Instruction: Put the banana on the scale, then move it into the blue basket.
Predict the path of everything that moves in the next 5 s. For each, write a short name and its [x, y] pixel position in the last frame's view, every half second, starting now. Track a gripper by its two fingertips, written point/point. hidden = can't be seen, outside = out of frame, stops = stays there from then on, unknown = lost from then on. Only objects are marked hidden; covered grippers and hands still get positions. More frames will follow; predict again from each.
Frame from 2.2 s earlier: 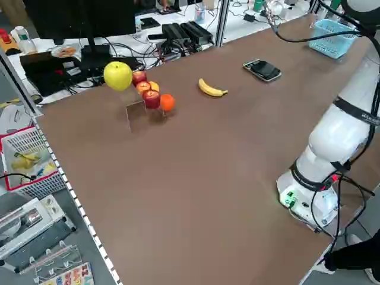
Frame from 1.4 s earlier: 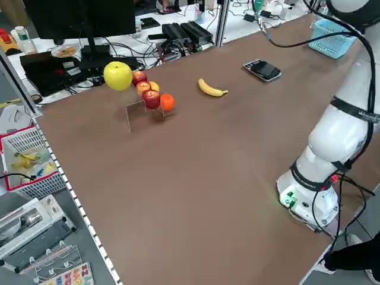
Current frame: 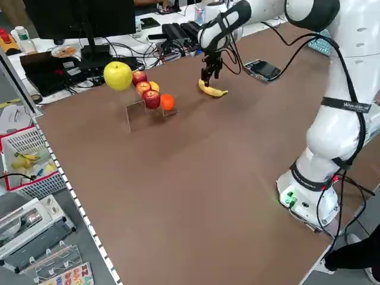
yellow banana: [211, 89] [211, 89] [212, 85] [213, 78] [225, 73] [244, 69] [263, 65] [266, 66] stops
robot gripper: [207, 87]/[217, 78] [207, 94]/[216, 86] [209, 91]/[216, 85] [212, 82]/[215, 77] [226, 76]/[228, 71] [247, 72]/[249, 67] [269, 68]/[270, 63] [273, 67]/[275, 62] [273, 68]/[275, 61] [273, 60]/[276, 54] [273, 49]/[277, 44]

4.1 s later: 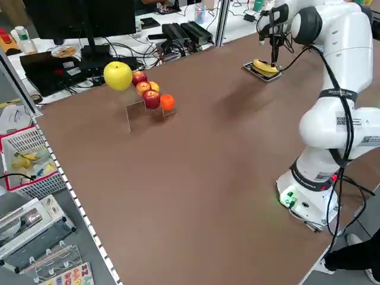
yellow banana: [266, 68] [266, 68] [266, 68] [266, 68] [266, 68] [266, 68] [266, 68] [265, 69] [272, 48] [285, 29] [320, 14]
robot gripper: [273, 68]/[275, 61] [273, 58]/[276, 52] [273, 47]/[277, 42] [272, 41]/[277, 37] [268, 53]/[273, 48] [263, 64]/[268, 58] [260, 71]/[265, 65] [259, 72]/[263, 67] [268, 51]/[271, 46] [282, 31]/[285, 27] [316, 16]/[319, 12]

